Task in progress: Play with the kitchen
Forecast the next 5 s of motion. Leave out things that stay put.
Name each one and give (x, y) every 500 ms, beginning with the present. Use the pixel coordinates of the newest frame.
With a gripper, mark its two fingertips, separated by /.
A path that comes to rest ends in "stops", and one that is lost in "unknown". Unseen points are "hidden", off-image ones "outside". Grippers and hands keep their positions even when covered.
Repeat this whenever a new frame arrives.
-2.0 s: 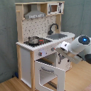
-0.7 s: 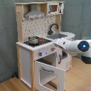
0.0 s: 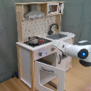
gripper: (54, 45)/(61, 49) (56, 45)/(62, 49) (58, 46)/(64, 49) (60, 46)/(66, 49) (61, 46)/(67, 49) (62, 45)/(67, 49) (61, 45)/(66, 49) (59, 45)/(64, 49) (58, 46)/(62, 50) (56, 47)/(60, 51) (55, 48)/(59, 52)

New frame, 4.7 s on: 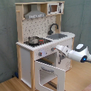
gripper: (56, 48)/(59, 51) (55, 48)/(58, 52) (54, 48)/(57, 52) (52, 47)/(55, 51) (51, 47)/(54, 50) (53, 49)/(53, 49) stops

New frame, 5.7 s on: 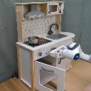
gripper: (50, 50)/(55, 48) (50, 50)/(56, 49) (50, 52)/(55, 51) (51, 50)/(55, 49) (50, 45)/(55, 45) (49, 43)/(53, 44) (48, 42)/(52, 43) (49, 41)/(52, 43) (49, 42)/(51, 45) (49, 44)/(50, 48) (49, 47)/(49, 52)

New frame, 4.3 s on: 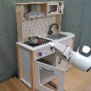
gripper: (49, 43)/(51, 47) (49, 46)/(50, 51) (48, 49)/(48, 54) (47, 53)/(47, 59) (46, 59)/(45, 66) (46, 63)/(45, 71) (45, 66)/(45, 74) (46, 68)/(46, 77) (48, 69)/(49, 78) (51, 73)/(53, 81) (54, 73)/(55, 80)

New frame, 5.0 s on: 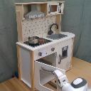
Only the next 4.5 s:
white oven door with window: (49, 80) (51, 77) (50, 75) (49, 73) (48, 71) (47, 70) (46, 70) stops
gripper: (54, 73)/(55, 80) (57, 70)/(59, 77) (58, 66)/(60, 73) (55, 64)/(57, 70) (53, 62)/(54, 68) (53, 59)/(54, 65) (57, 57)/(58, 64) (58, 57)/(59, 64) (56, 56)/(57, 63) (54, 58)/(56, 65)

